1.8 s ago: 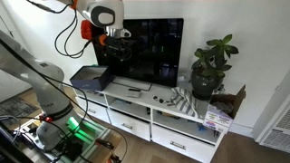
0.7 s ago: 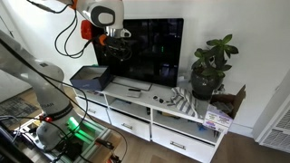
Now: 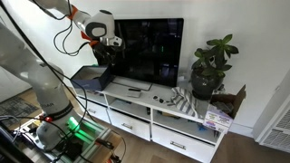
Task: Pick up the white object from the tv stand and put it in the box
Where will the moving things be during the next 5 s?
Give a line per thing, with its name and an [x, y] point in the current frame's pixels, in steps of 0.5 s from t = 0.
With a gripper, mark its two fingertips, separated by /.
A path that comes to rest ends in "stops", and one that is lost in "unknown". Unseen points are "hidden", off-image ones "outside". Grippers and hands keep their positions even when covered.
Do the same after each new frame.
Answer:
gripper: [113, 67]/[107, 62] [118, 74]/[115, 68] [122, 79]/[123, 73] [127, 83]/[132, 77] [129, 85]/[134, 79] [127, 87]/[132, 82] [129, 89]/[133, 84] [131, 90]/[134, 86] [132, 93]/[135, 89] [132, 94]/[135, 91] [132, 95]/[135, 92]

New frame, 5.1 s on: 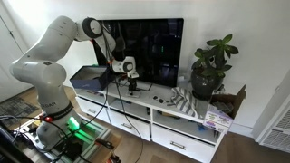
white block with black edge: [134, 93] [134, 93] [134, 91] [132, 90] [130, 89] [124, 86] [118, 82] [110, 78] [98, 71] [86, 65] [85, 67]
gripper: [132, 95]/[135, 92] [133, 97]/[136, 94] [134, 96]/[136, 94] [134, 93]/[134, 91] [131, 92]/[131, 91] [124, 89]/[124, 88] [114, 83]/[114, 81] [113, 83]/[113, 81] [102, 76]/[102, 75] [88, 67]/[88, 67] [85, 65]/[85, 65]

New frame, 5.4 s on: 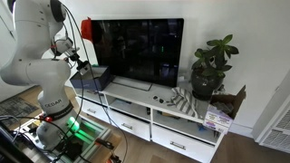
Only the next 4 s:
white block with black edge: [84, 68] [87, 69] [90, 71] [94, 73] [97, 77] stops
gripper: [87, 69]/[87, 69] [91, 71]/[90, 71] [93, 71]/[92, 71] [96, 73]/[95, 73] [97, 75]/[96, 75] [95, 73]/[92, 73] [90, 70]/[86, 70] [90, 69]/[85, 68] [94, 72]/[87, 72]

